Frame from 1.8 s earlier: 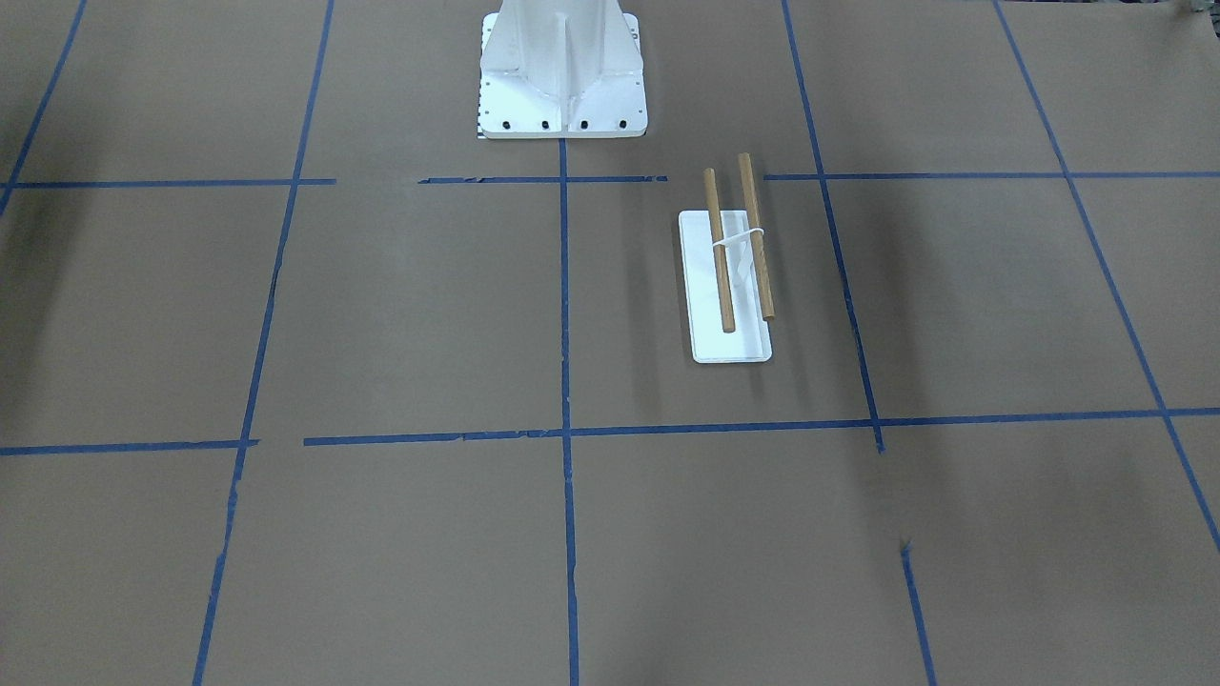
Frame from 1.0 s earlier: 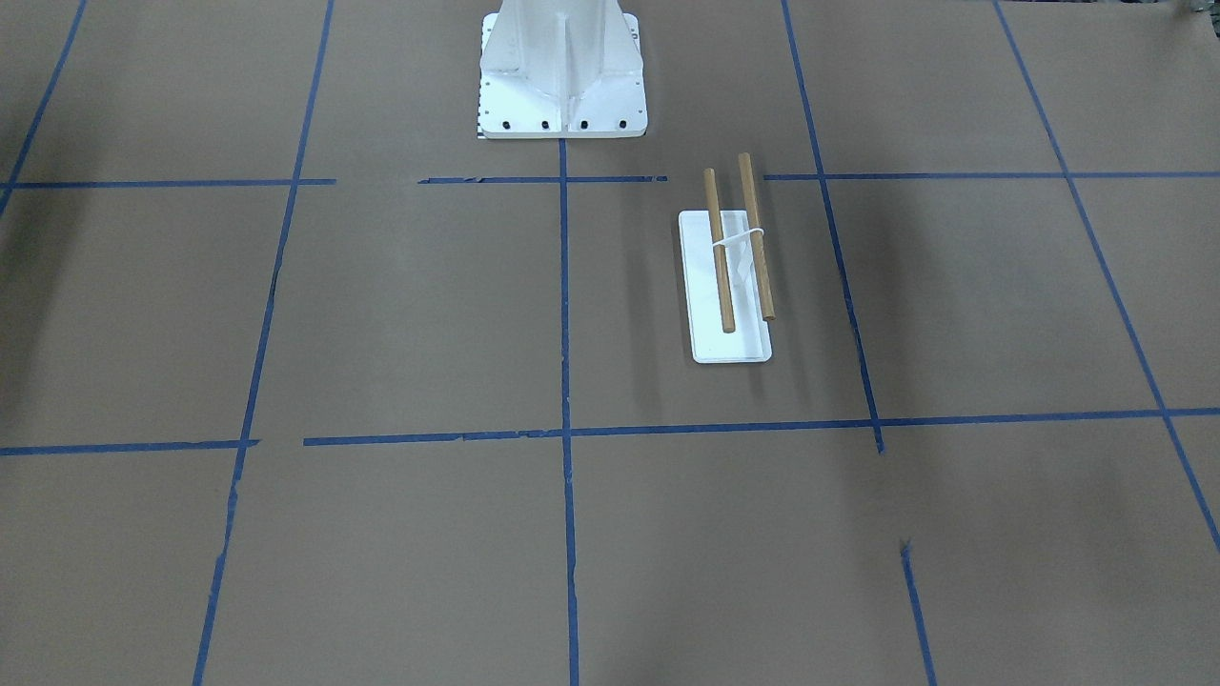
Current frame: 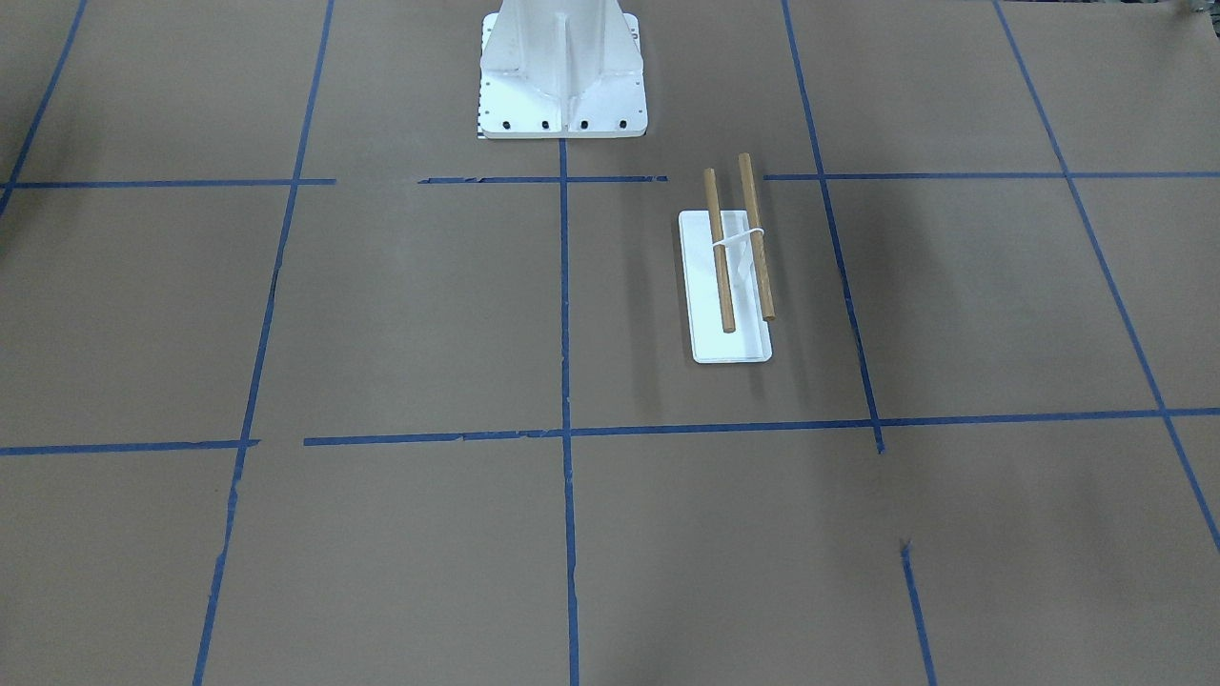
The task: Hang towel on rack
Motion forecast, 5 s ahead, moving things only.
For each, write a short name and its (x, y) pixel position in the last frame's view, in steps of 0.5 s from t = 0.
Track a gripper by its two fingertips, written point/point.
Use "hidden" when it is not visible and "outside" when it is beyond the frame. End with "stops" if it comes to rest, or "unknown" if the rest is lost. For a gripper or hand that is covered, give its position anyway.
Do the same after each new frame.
purple towel: hidden hidden hidden hidden hidden hidden hidden hidden hidden (307, 351) (398, 303)
robot's left gripper: outside outside outside outside outside outside outside outside outside/(1148, 347) (1054, 356)/(990, 342) (819, 307)/(758, 293)
robot's right gripper: outside outside outside outside outside outside outside outside outside (251, 324)/(242, 328) (460, 251)/(452, 257)

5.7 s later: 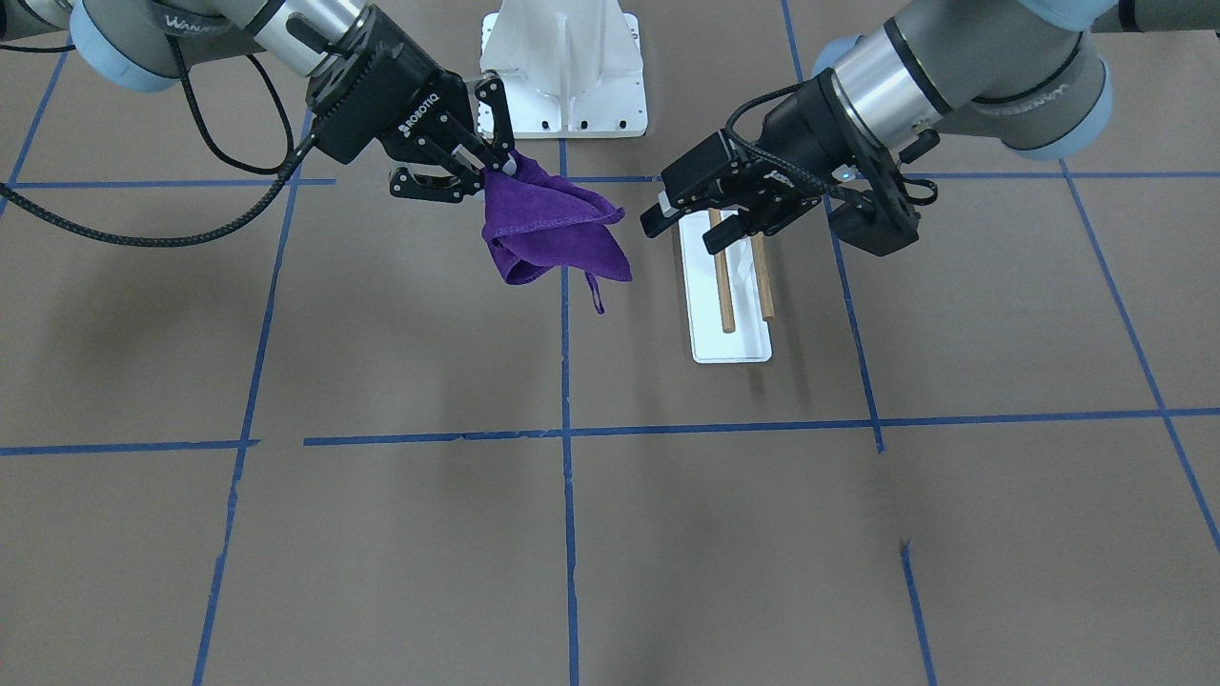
purple towel: (549, 225) (557, 208) (560, 199) (556, 204) (559, 202) (563, 201) (564, 201) (564, 202) (565, 202) (566, 202) (594, 236)
robot's left gripper: (694, 244)/(636, 225) (666, 231)/(609, 212) (664, 232)/(607, 213) (656, 222)/(599, 202) (648, 220)/(593, 200) (637, 221)/(592, 203) (628, 219)/(588, 203) (625, 215)/(586, 199) (619, 211)/(589, 198) (606, 205)/(597, 202) (604, 203)/(603, 202)
robot's right gripper: (525, 197)/(517, 204) (544, 175)/(536, 184) (543, 168)/(536, 176) (536, 178)/(529, 186) (540, 176)/(533, 185) (544, 174)/(537, 183) stops

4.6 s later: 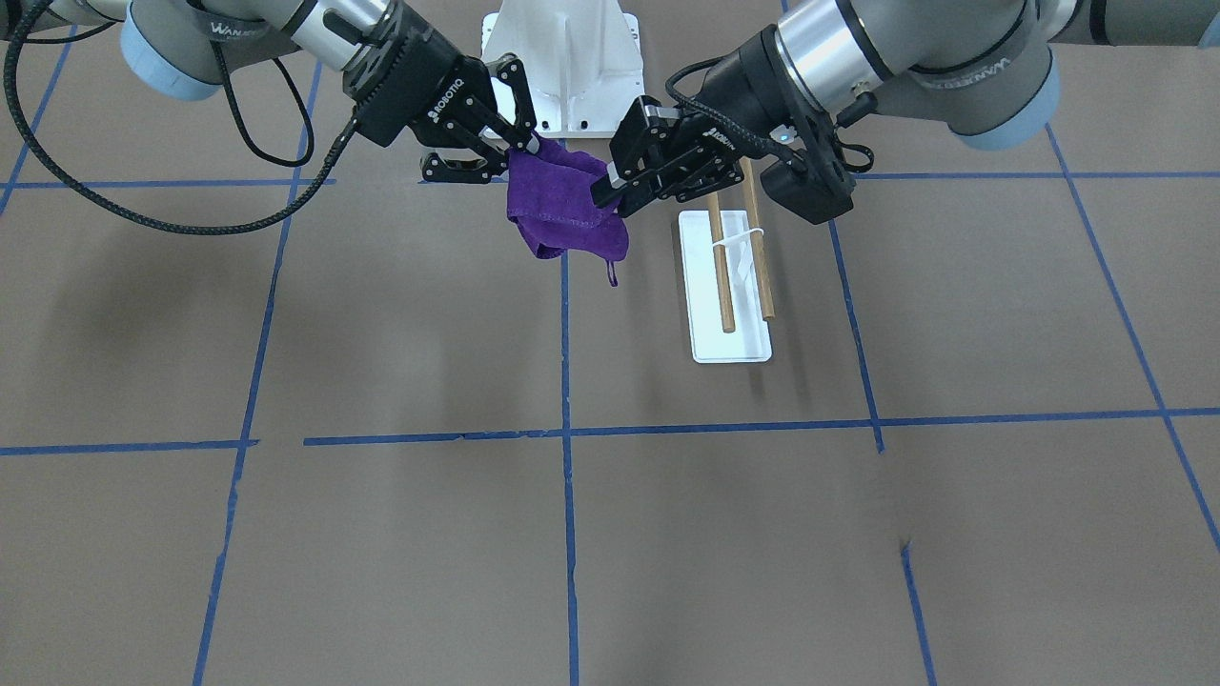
purple towel: (566, 202) (600, 243) (633, 284) (648, 281) (647, 239) (667, 243) (688, 248) (711, 242) (736, 229) (747, 225) (738, 236)
robot's left gripper: (606, 205)/(598, 202) (604, 202)/(603, 201) (609, 199)/(607, 199) (613, 166)/(611, 165) (658, 105)/(657, 104) (669, 100)/(667, 99) (683, 134)/(681, 133) (703, 95)/(701, 95) (796, 107)/(795, 107) (873, 166)/(872, 166) (907, 205)/(905, 206)
robot's right gripper: (549, 175)/(542, 183) (549, 174)/(542, 182) (539, 162)/(498, 206) (491, 158)/(423, 206) (363, 220)/(279, 246) (178, 260)/(77, 275) outside outside outside stops

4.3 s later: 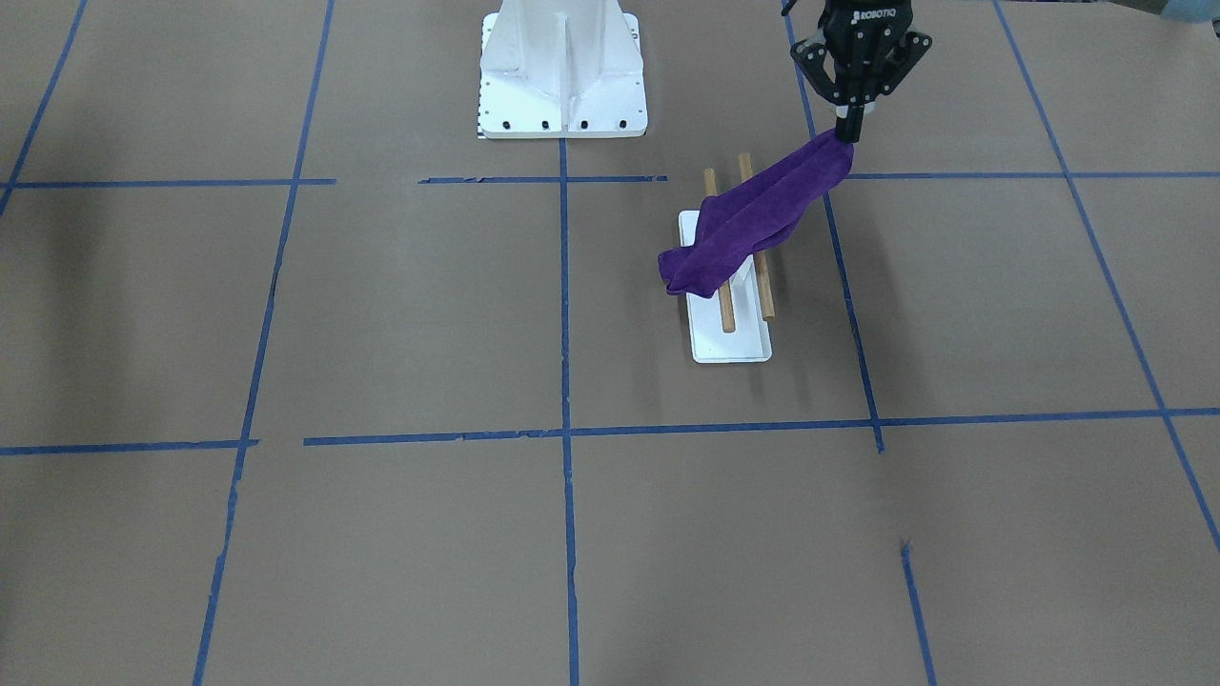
purple towel: (751, 221) (742, 232) (733, 242) stops
robot's left gripper: (844, 142)/(842, 143) (901, 191)/(899, 192) (917, 222)/(911, 224) (974, 224)/(910, 240) (1077, 253)/(981, 258) outside/(1139, 291) outside outside stops

